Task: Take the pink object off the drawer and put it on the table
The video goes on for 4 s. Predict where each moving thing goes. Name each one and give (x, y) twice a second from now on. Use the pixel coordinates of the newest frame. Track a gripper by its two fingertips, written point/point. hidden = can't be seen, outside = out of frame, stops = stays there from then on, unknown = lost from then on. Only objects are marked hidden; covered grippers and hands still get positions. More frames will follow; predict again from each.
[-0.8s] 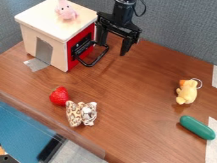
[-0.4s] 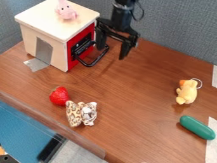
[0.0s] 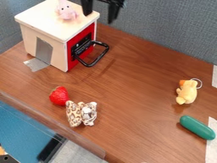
pink plush toy: (66, 11) (66, 11) (65, 10) (62, 10) (72, 13) (97, 19) (123, 24) (125, 54) (120, 73)
black robot gripper: (87, 15)/(110, 23) outside outside (58, 7)/(76, 13) (67, 14)/(82, 20) (95, 19)/(106, 23) (123, 24)/(130, 27) (125, 53)/(132, 56) (116, 70)/(128, 77)

